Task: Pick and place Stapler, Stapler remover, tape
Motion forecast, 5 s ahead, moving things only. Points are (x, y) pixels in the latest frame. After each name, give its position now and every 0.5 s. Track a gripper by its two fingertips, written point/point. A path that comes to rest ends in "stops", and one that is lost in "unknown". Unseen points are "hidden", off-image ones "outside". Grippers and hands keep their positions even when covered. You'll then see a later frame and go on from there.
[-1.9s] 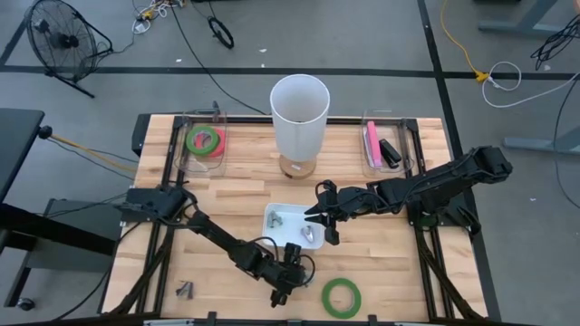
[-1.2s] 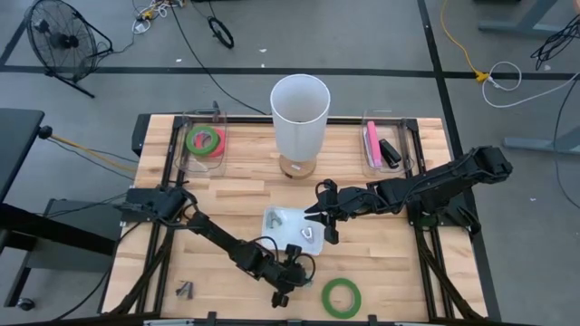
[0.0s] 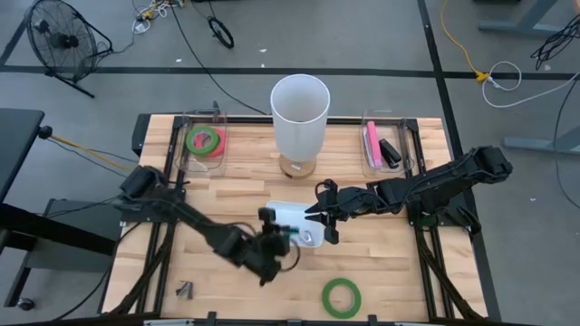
robot's left gripper: (289, 228)/(290, 233) (290, 211)/(292, 225) (278, 227)/(280, 241) (232, 261)/(234, 275) (187, 282)/(193, 294) (182, 295)/(191, 304) (182, 297)/(192, 304) (182, 297)/(192, 303) (191, 302)/(195, 304) (191, 301)/(197, 304) (188, 308)/(197, 313)

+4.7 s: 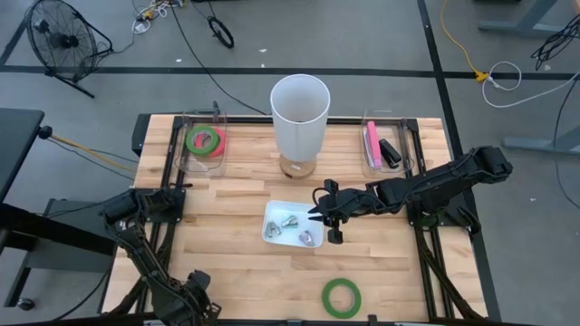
robot's left gripper: (191, 301)/(199, 305) (187, 305)/(195, 310) (191, 294)/(199, 299) (189, 294)/(197, 299) (188, 297)/(189, 297) (203, 281)/(203, 281) (225, 253)/(225, 253) (277, 228)/(277, 228) (289, 218)/(289, 219) (289, 210)/(290, 215) (282, 198)/(282, 202)
robot's right gripper: (309, 218)/(309, 213) (309, 218)/(309, 213) (309, 218)/(309, 213) (309, 218)/(309, 213) (309, 218)/(309, 213) (309, 218)/(309, 213) (309, 218)/(309, 213) (309, 218)/(309, 213) (309, 218)/(309, 213) (310, 219)/(309, 213) (326, 232)/(326, 226)

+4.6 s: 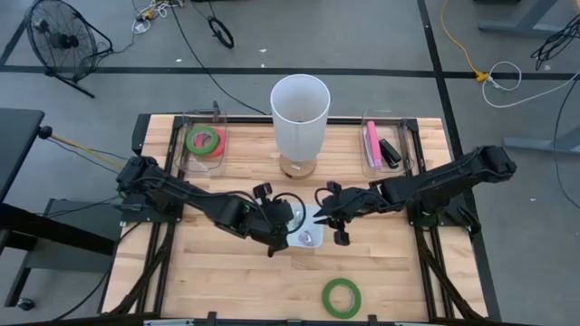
large green tape roll: (342, 298) (342, 298) (342, 298) (341, 298) (341, 299) (339, 297) (338, 297) (338, 297) (338, 296) (338, 287) (335, 270)
robot's left gripper: (287, 210)/(289, 214) (275, 193)/(276, 197) (254, 195)/(255, 199) (259, 206)/(259, 210) stops
robot's right gripper: (314, 222)/(313, 217) (331, 243)/(330, 238) (346, 270)/(345, 265) (354, 294)/(354, 288) (353, 299)/(354, 285) (350, 297)/(351, 283) (345, 296)/(345, 283) (345, 288)/(345, 274) (344, 289)/(345, 276) (345, 280)/(346, 277) (338, 261)/(339, 257)

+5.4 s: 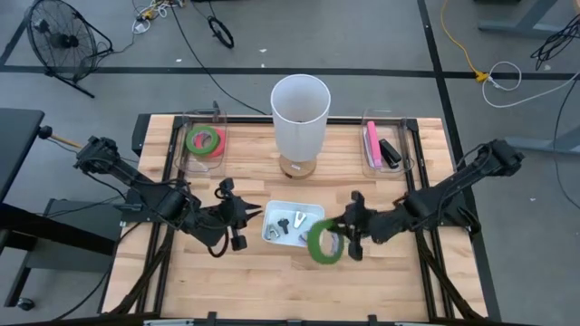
large green tape roll: (325, 242) (309, 203) (305, 192) (305, 182) (306, 177) (305, 179) (304, 183) (301, 188) (296, 188) (295, 187) (271, 178)
robot's left gripper: (261, 207)/(262, 211) (275, 204)/(276, 208) (282, 205)/(283, 209) (288, 198)/(290, 214) (290, 188)/(294, 207) (289, 187)/(293, 207) (289, 187)/(293, 207) (289, 186)/(294, 206) (288, 186)/(293, 201) (287, 190)/(289, 198) (281, 183)/(284, 190)
robot's right gripper: (328, 229)/(328, 226) (315, 191)/(316, 187) (314, 176)/(316, 173) (314, 169)/(316, 165) (314, 167)/(317, 164) (316, 168)/(318, 164) (322, 169)/(324, 166) (310, 177)/(311, 173) (305, 179)/(307, 175) (303, 183)/(308, 173) (312, 196)/(318, 182)

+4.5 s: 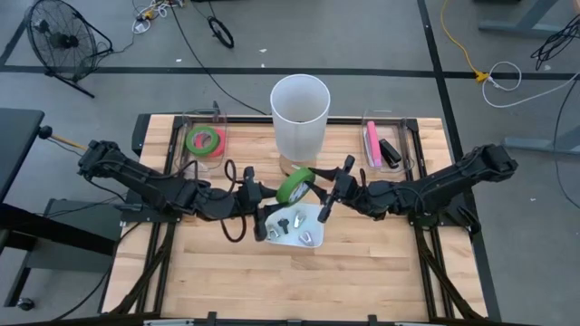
large green tape roll: (295, 187) (271, 178) (246, 169) (221, 156) (203, 141) (202, 144) (204, 148) stops
robot's left gripper: (287, 190)/(289, 198) (281, 183)/(284, 190) (261, 185)/(265, 191) (219, 162)/(225, 166) (202, 145)/(207, 148) (201, 143)/(206, 146) (201, 145)/(208, 150) (199, 142)/(215, 154) (219, 138)/(234, 156) (221, 168)/(229, 191) (233, 196)/(236, 219)
robot's right gripper: (303, 183)/(308, 173) (312, 196)/(318, 182) (326, 213)/(330, 201) (327, 213)/(331, 202) (327, 213)/(331, 202) (327, 213)/(331, 201) (327, 213)/(331, 201) (327, 213)/(331, 201) (336, 200)/(343, 190) (342, 202)/(347, 192) (351, 197)/(356, 187)

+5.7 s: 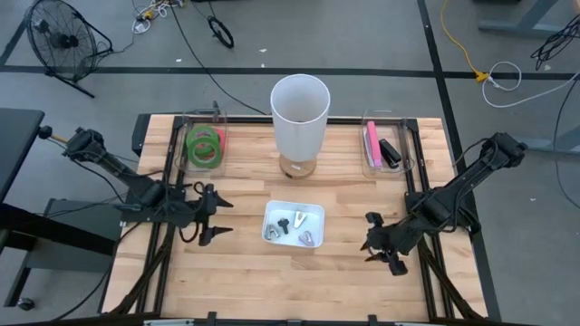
robot's left gripper: (234, 208)/(233, 230) (231, 208)/(230, 229) (231, 206)/(228, 226) (230, 181)/(231, 198) (224, 166)/(225, 181) (224, 166)/(225, 181) (224, 167)/(225, 181) (224, 166)/(225, 181) (224, 167)/(225, 181) (228, 177)/(227, 197) (229, 187)/(224, 210)
robot's right gripper: (365, 259)/(361, 249) (372, 252)/(365, 243) (374, 238)/(369, 230) (370, 187)/(367, 180) (369, 181)/(368, 174) (369, 189)/(367, 182) (366, 200)/(365, 191) (365, 195)/(365, 185) stops

